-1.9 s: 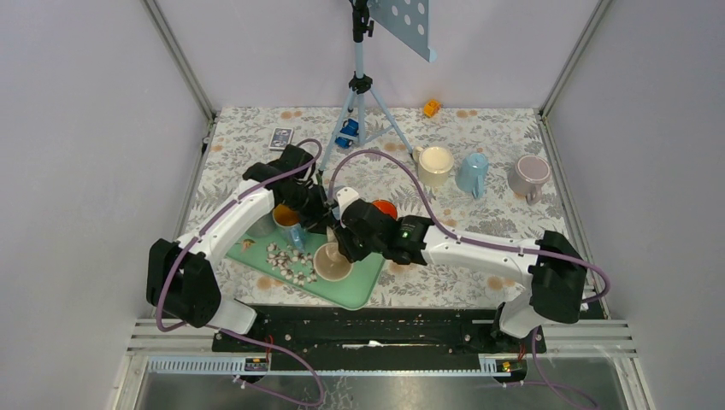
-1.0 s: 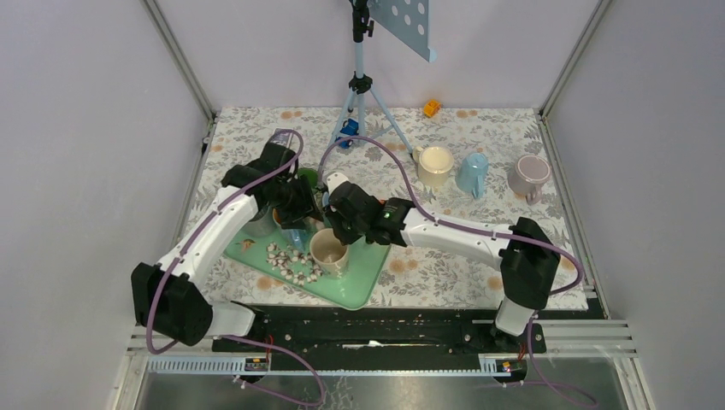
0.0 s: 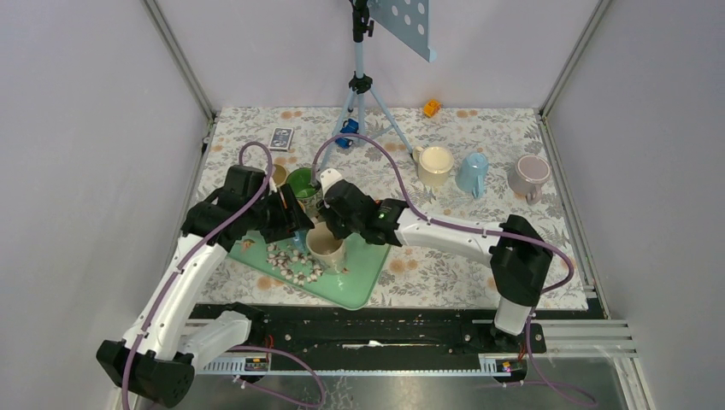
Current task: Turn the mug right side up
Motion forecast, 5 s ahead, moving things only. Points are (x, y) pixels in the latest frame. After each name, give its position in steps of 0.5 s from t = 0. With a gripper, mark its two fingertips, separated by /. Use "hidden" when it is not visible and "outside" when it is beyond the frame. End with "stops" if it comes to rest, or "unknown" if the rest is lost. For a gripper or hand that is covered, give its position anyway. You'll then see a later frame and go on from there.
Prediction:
beige mug: (326, 246) (327, 247) (324, 243) (320, 233) stops
robot's left gripper: (295, 233)/(313, 225) (299, 237)/(317, 229) (299, 238)/(316, 230) (299, 240)/(316, 232) (299, 238)/(317, 230) (303, 222)/(329, 213) (335, 212)/(361, 210) (355, 207)/(382, 209) stops
robot's right gripper: (329, 226)/(334, 222) (333, 229)/(337, 226) (330, 226)/(332, 224) (326, 214)/(328, 212) (318, 212)/(330, 199) (328, 207)/(354, 188) (372, 203)/(403, 191) (425, 198)/(458, 197) (459, 179)/(490, 185) (461, 180)/(491, 183) (451, 180)/(478, 183)

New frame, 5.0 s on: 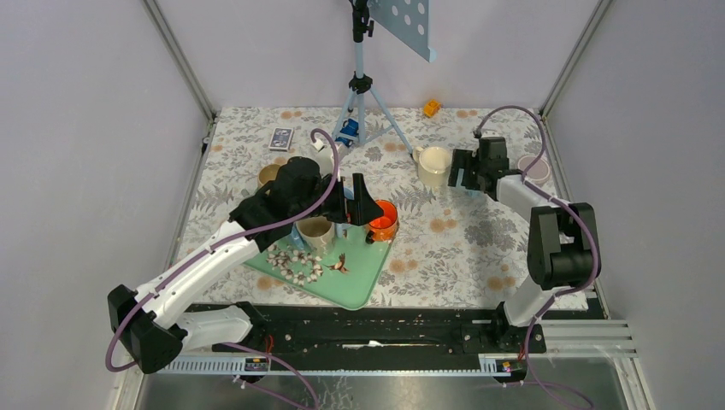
light blue mug: (472, 174) (472, 174) (472, 174) (472, 174) (470, 182) (465, 195) (461, 202) (450, 189) (428, 176) (407, 165) (398, 161)
robot's left gripper: (357, 207)/(383, 211) (357, 209)/(383, 213) (357, 209)/(383, 213) (357, 209)/(383, 212) (358, 214)/(383, 213) (366, 218)/(388, 212) (374, 219)/(393, 211) (385, 218)/(402, 207) (396, 215)/(409, 200) (394, 201)/(398, 187) (397, 191)/(398, 182)
robot's right gripper: (450, 180)/(477, 182) (462, 176)/(483, 180) (466, 178)/(477, 180) (470, 181)/(474, 181) (470, 188)/(475, 190) (466, 209)/(470, 211) (459, 212)/(463, 215) (447, 197)/(450, 200) (424, 184)/(426, 187) (403, 178)/(405, 181) (396, 173)/(397, 175)

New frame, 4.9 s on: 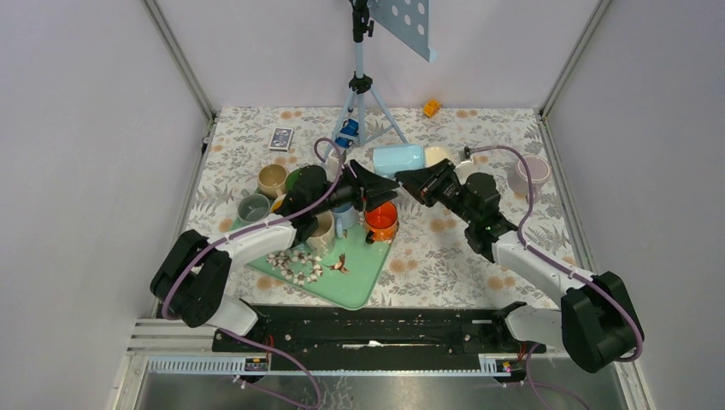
light blue mug: (399, 161) (396, 159) (394, 157) (393, 156) (388, 162) (376, 190) (371, 220) (361, 233) (355, 239) hidden hidden
robot's left gripper: (397, 192)/(399, 183) (395, 184)/(395, 177) (394, 180)/(394, 177) (392, 182)/(393, 179) (387, 180)/(389, 177) (360, 206)/(364, 205) (358, 247)/(363, 248) (350, 257)/(355, 258) (343, 263)/(347, 264) stops
robot's right gripper: (396, 174)/(397, 177) (391, 169)/(392, 173) (391, 170)/(391, 174) (390, 170)/(390, 179) (396, 170)/(404, 185) (411, 170)/(434, 183) (414, 182)/(441, 194) stops

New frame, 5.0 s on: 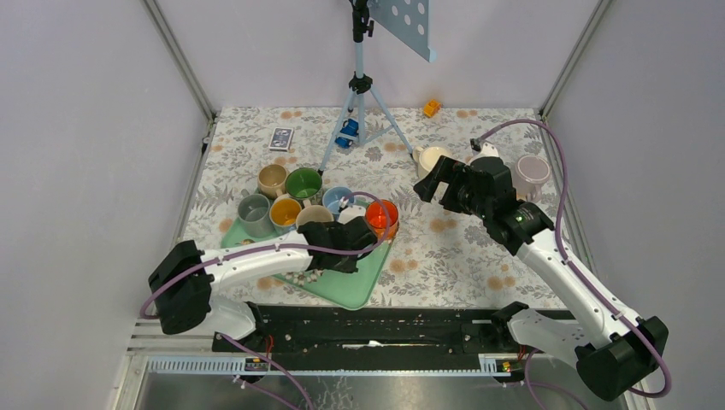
mauve mug: (529, 177) (529, 177) (529, 177) (529, 177) hidden (527, 178) (527, 178) (526, 178) (517, 176) (498, 173) (483, 171)
robot's left gripper: (344, 263)/(349, 264) (341, 258)/(352, 261) (335, 246)/(360, 252) (337, 235)/(370, 244) (349, 219)/(380, 230) (348, 220)/(377, 230) (346, 218)/(374, 227) stops
robot's right gripper: (416, 187)/(443, 195) (414, 188)/(441, 196) (414, 191)/(443, 200) (420, 188)/(450, 198) (471, 169)/(497, 187) (522, 163)/(543, 187) (536, 163)/(552, 189) (523, 162)/(539, 187) (515, 161)/(532, 184) (489, 159)/(508, 181) (470, 162)/(494, 179)

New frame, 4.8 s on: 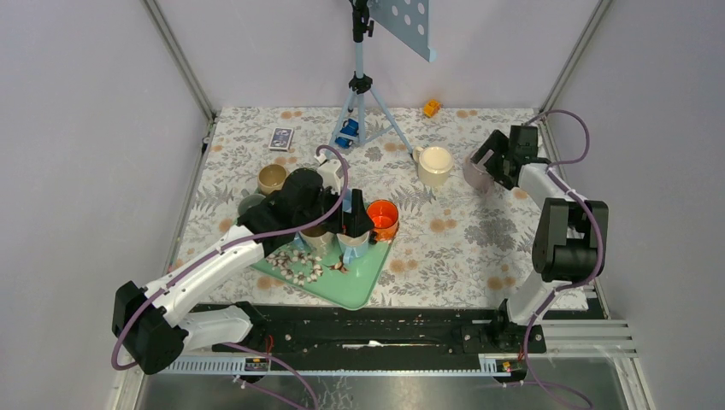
mauve mug: (483, 171) (483, 170) (484, 169) (484, 169) (484, 169) (484, 169) (482, 171) (474, 180) (464, 188) (455, 199) (449, 203)
robot's left gripper: (346, 216)/(373, 224) (347, 216)/(373, 223) (347, 215)/(374, 222) (347, 216)/(374, 223) (348, 216)/(374, 223) (348, 217)/(374, 224) (348, 217)/(375, 223) (355, 219)/(380, 222) (370, 223)/(391, 218) (379, 224)/(398, 216) (400, 224)/(420, 211)
robot's right gripper: (473, 160)/(495, 178) (461, 172)/(487, 184) (472, 179)/(488, 184) (474, 182)/(485, 185) (476, 181)/(485, 184) (477, 182)/(484, 184) (478, 185)/(483, 186) (479, 186)/(484, 188) (471, 192)/(476, 194) (461, 202)/(465, 205) (456, 210)/(458, 214)

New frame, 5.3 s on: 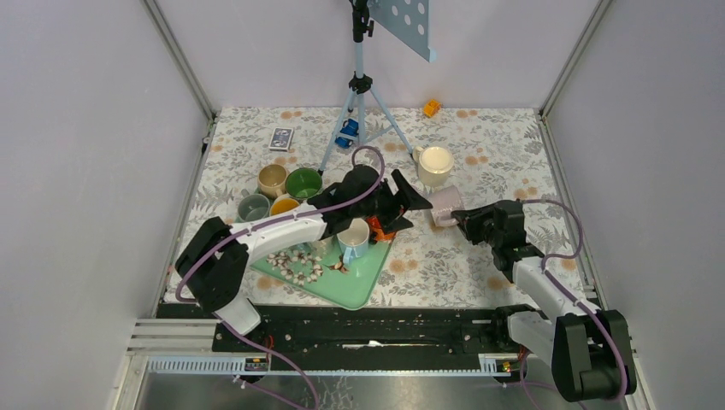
robot's left gripper: (413, 223)/(431, 205) (427, 237)/(441, 217) (435, 241)/(445, 224) (445, 240)/(454, 226) (451, 234)/(460, 224) (438, 225)/(448, 214) (431, 221)/(442, 210) (434, 220)/(444, 211) (437, 221)/(445, 214) (440, 218)/(445, 214) (438, 210)/(442, 208)
robot's right gripper: (453, 213)/(455, 217) (452, 218)/(452, 222) (452, 222)/(452, 227) (454, 229)/(454, 233) (455, 228)/(454, 233) (452, 222)/(451, 227) (451, 215)/(449, 220) (450, 214)/(447, 219) (448, 214)/(446, 218) (448, 215)/(445, 220) (448, 203)/(442, 228)

